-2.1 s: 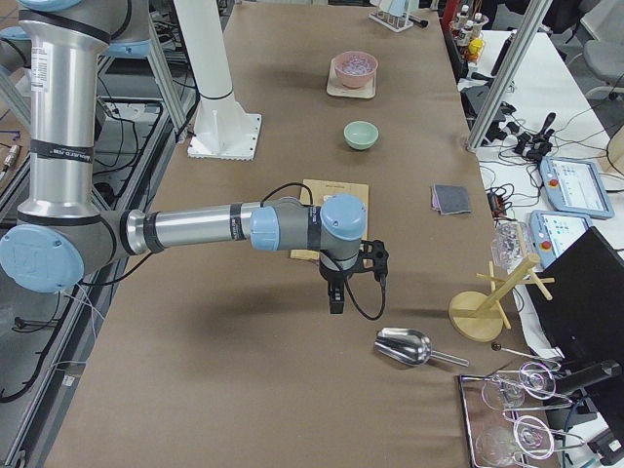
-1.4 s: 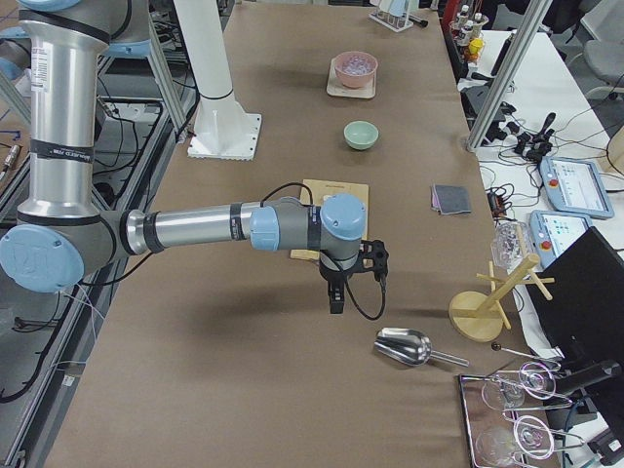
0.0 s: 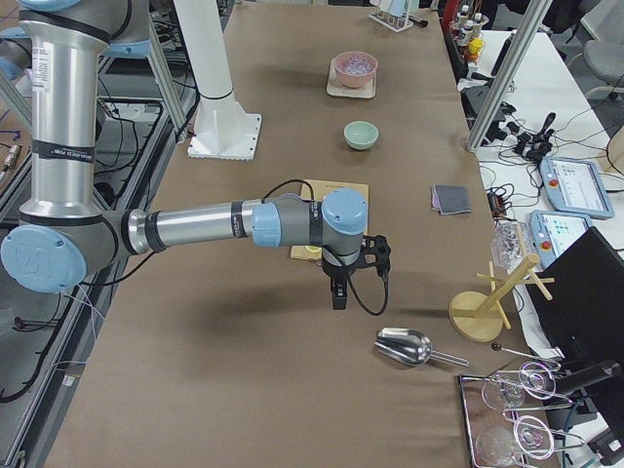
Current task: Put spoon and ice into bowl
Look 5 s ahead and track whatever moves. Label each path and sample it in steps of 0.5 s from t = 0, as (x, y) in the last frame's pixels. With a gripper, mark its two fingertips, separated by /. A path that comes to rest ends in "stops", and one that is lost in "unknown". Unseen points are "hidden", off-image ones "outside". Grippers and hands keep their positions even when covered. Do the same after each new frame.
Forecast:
white spoon: hidden hidden (342, 202) (342, 202) (342, 202) (342, 202) (342, 202) (342, 202) (342, 202) (347, 187) (352, 167)
robot's left gripper: outside outside outside outside outside/(358, 6) (362, 7)/(363, 15) (362, 9)/(364, 17) stops
robot's right gripper: (335, 271)/(337, 304) (337, 267)/(339, 300) (340, 240)/(342, 270) (350, 204)/(350, 231) (349, 186)/(348, 207) (348, 186)/(346, 205) (343, 193)/(342, 210) (346, 196)/(344, 212) (346, 201)/(345, 212) (347, 202)/(347, 203) (355, 179)/(355, 180)

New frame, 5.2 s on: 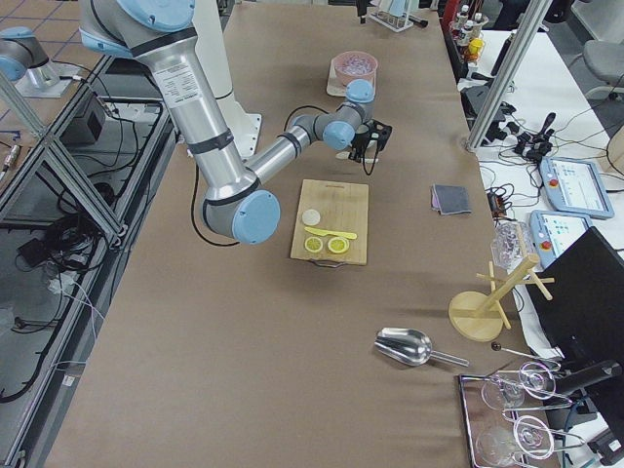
white spoon: (355, 157) (363, 144) (371, 132) (369, 136) hidden hidden hidden hidden hidden hidden hidden
robot's left gripper: (359, 17)/(362, 24) (354, 28)/(358, 35) (347, 37)/(352, 44) (341, 43)/(347, 51) (342, 49)/(348, 57) (345, 53)/(351, 62) (343, 59)/(348, 68) (344, 62)/(349, 70) stops
robot's right gripper: (359, 159)/(359, 161) (368, 135)/(367, 136) (376, 133)/(374, 134) (377, 130)/(373, 134) (382, 124)/(368, 138) (380, 139)/(367, 157) (377, 152)/(366, 171) (377, 154)/(365, 174) (376, 155)/(364, 174) (375, 163)/(364, 184) (376, 188)/(367, 213)

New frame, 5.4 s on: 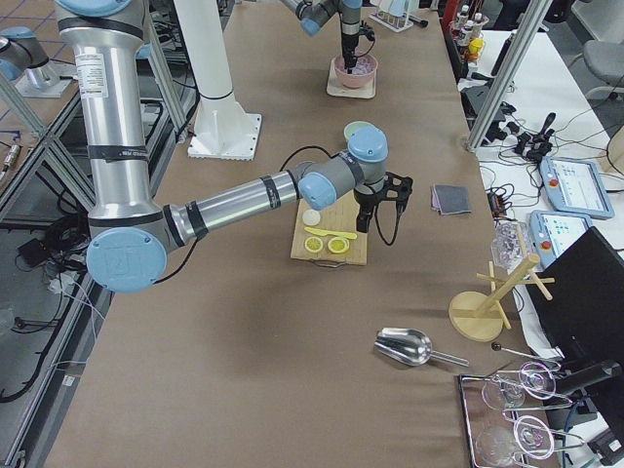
clear ice cube: (350, 71) (351, 70) (352, 69) (357, 89) (363, 116) (363, 127) (361, 133) stops
robot's left gripper: (346, 69)/(349, 74) (346, 69)/(348, 72) (347, 64)/(349, 68) (353, 84)/(355, 87) (361, 114)/(364, 118) (359, 114)/(366, 125) (362, 85)/(365, 97) (368, 42)/(364, 54) (379, 5)/(371, 16) outside outside
robot's right gripper: (373, 203)/(365, 229) (373, 205)/(365, 232) (371, 214)/(365, 242) (357, 242)/(354, 273) (340, 262)/(337, 294) (337, 264)/(335, 297) (339, 263)/(337, 296) (339, 264)/(340, 297) (346, 267)/(349, 299) (358, 274)/(361, 307) (354, 285)/(360, 319)

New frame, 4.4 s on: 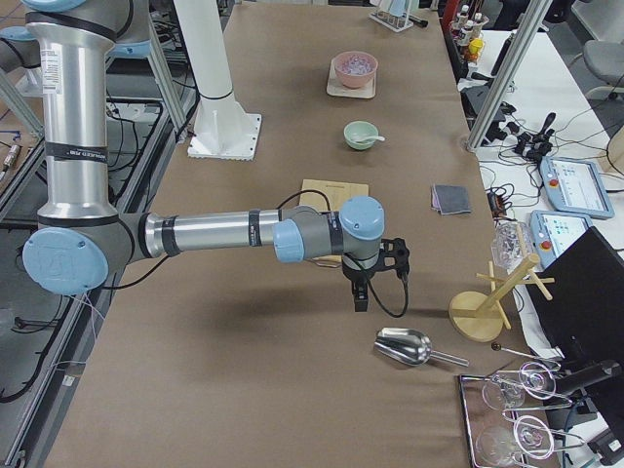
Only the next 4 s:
robot's right gripper: (356, 273)/(359, 305) (355, 282)/(361, 315) (350, 291)/(357, 326) (352, 290)/(359, 324) (351, 290)/(358, 324) (353, 288)/(360, 323) (357, 286)/(365, 320) (360, 288)/(368, 322) (358, 291)/(366, 325)

